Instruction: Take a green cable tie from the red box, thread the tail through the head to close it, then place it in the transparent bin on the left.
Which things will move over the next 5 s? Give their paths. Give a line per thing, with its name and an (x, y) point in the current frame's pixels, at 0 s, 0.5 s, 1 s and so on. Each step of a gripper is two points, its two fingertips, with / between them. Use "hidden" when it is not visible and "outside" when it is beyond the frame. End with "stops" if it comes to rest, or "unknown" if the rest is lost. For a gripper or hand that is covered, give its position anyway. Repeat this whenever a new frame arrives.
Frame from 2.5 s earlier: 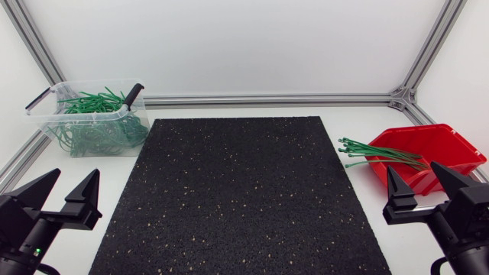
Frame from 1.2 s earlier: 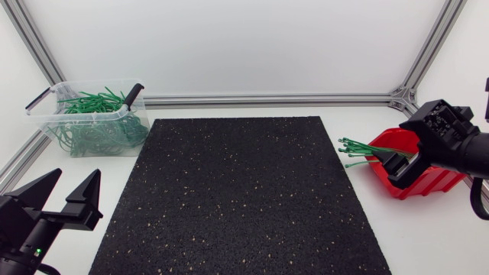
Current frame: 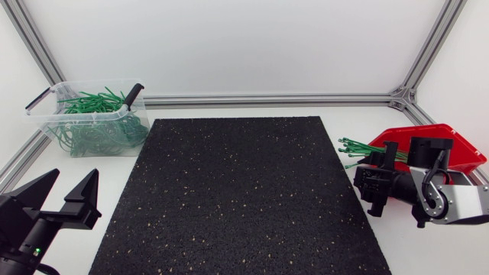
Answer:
green cable tie: (386, 161) (390, 159) (396, 149) (407, 125) (352, 163) (293, 206) (283, 200) (267, 198) (267, 199) (264, 200) (256, 200)
robot's left gripper: (60, 170)/(102, 171) (60, 170)/(102, 171) (59, 171)/(101, 171) (61, 170)/(103, 171) (66, 151)/(104, 153) (125, 121)/(148, 123) (200, 117)/(213, 119) (232, 116)/(245, 112) (243, 121)/(247, 119) stops
robot's right gripper: (354, 181)/(359, 163) (361, 165)/(362, 160) (373, 159)/(373, 159) (369, 112)/(369, 112) (297, 151)/(297, 151) (253, 162)/(253, 162) (254, 141)/(254, 141) (239, 137)/(239, 137) (240, 137)/(240, 137) (240, 136)/(240, 136) (234, 141)/(234, 141)

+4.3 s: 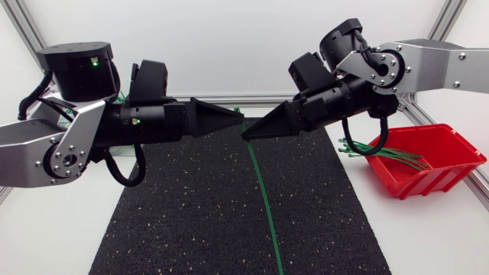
green cable tie: (265, 199) (263, 200) (246, 200) (229, 195) (221, 193) (221, 195) (221, 196) (221, 197) (217, 198) (212, 200) (212, 203)
robot's left gripper: (244, 120)/(246, 120) (246, 121)/(246, 121) (243, 126)/(243, 126) (218, 96)/(218, 95) (224, 108)/(224, 108) (235, 110)/(235, 109) (234, 121)/(234, 121) (233, 122)/(233, 122) (230, 126)/(230, 126) (225, 127)/(225, 127) (223, 135)/(223, 135)
robot's right gripper: (239, 137)/(239, 137) (238, 139)/(238, 139) (234, 144)/(236, 142) (255, 167)/(261, 146) (264, 168)/(269, 136) (255, 146)/(258, 107) (233, 185)/(225, 149) (215, 236)/(200, 199) (208, 242)/(200, 226) (199, 254)/(195, 248) (192, 263)/(192, 262)

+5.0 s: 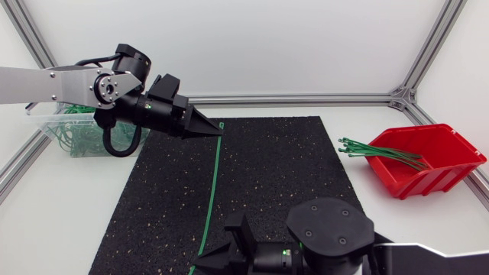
green cable tie: (212, 203) (218, 181) (237, 228) (238, 254) (235, 235) (231, 227) (235, 222) (237, 223) (240, 226) (243, 230) (247, 233)
robot's left gripper: (223, 135)/(223, 135) (216, 124)/(216, 124) (230, 149)/(230, 149) (219, 180)/(219, 180) (217, 177)/(217, 177) (215, 159)/(215, 160) (218, 155)/(219, 156) (220, 155)/(220, 156) (220, 161)/(220, 161) (221, 159)/(221, 159) (233, 173)/(233, 173)
robot's right gripper: (192, 263)/(192, 262) (202, 203)/(202, 203) outside (218, 236)/(218, 236) (208, 181)/(208, 181) (201, 187)/(201, 187) (208, 179)/(208, 179) (211, 186)/(211, 186) (215, 182)/(215, 182) (216, 185)/(216, 185) (217, 188)/(217, 188)

